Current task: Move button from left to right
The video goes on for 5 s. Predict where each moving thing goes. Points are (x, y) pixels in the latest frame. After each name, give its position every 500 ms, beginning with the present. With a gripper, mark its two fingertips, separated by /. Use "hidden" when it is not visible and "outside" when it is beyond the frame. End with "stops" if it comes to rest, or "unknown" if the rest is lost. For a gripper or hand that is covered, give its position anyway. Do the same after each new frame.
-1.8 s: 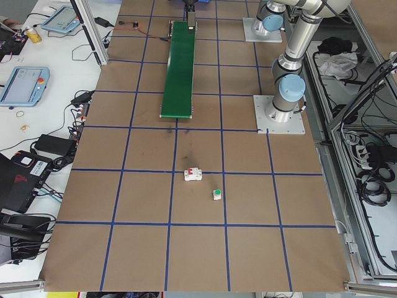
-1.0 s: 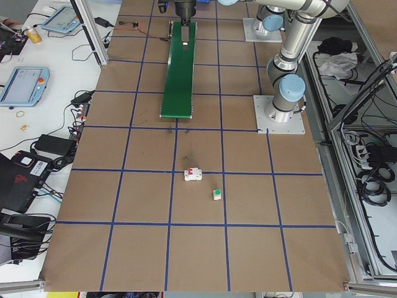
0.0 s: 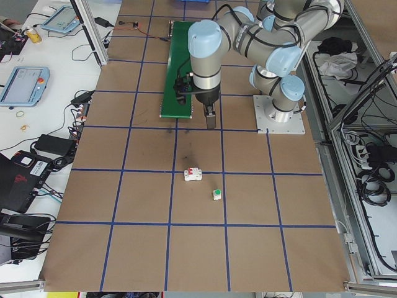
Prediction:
right gripper: (212, 129)/(210, 121) (216, 158)/(215, 150) (220, 187)/(219, 179) (220, 201)/(219, 193) (218, 203)/(217, 195) (216, 206)/(215, 198) (214, 206)/(214, 197) stops

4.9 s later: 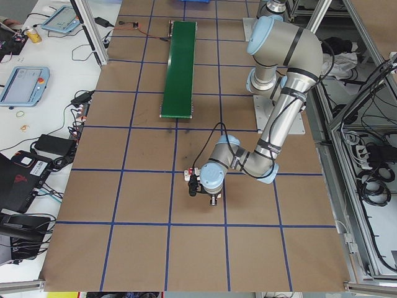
green push button with white body: (216, 194) (214, 185) (211, 176) (195, 135) (184, 109) (180, 101) (177, 96) hidden hidden hidden (176, 101)
right gripper: (213, 206)/(213, 198) (212, 195)/(212, 188) (211, 184)/(211, 177) (195, 141)/(196, 136) (184, 114)/(186, 109) (179, 105)/(183, 101) (175, 99)/(180, 96) (172, 101)/(178, 98) (170, 102)/(176, 100) (172, 103)/(178, 101) (172, 104)/(181, 101)

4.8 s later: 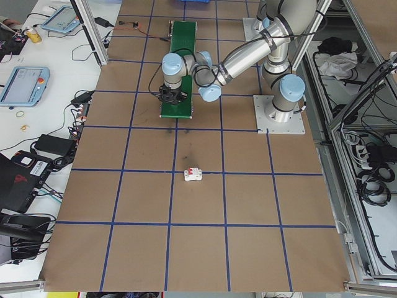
green push button with white body: (176, 101) (176, 100) (176, 99) (176, 90) (178, 79) (179, 68) (179, 61) (180, 53) (181, 46) (181, 40) (182, 33)
right gripper: (173, 104)/(179, 101) (171, 103)/(182, 101) (170, 103)/(185, 101) (174, 86)/(181, 82) (179, 64)/(176, 59) (184, 43)/(172, 36) (187, 33)/(175, 29) (190, 24)/(177, 22) (191, 18)/(180, 17) (189, 19)/(183, 17) (187, 20)/(185, 17)
left gripper: outside outside outside outside outside outside outside outside (177, 15)/(191, 15) (176, 20)/(191, 20) (175, 24)/(191, 24)

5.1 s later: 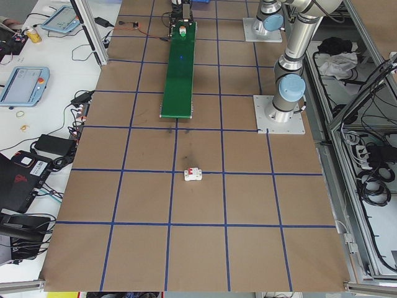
green push button with white body: (182, 31) (181, 26) (180, 21) hidden hidden hidden hidden hidden hidden hidden hidden
left gripper: (175, 25)/(190, 25) (176, 23)/(187, 23) (177, 20)/(184, 20) outside outside outside outside outside outside outside outside

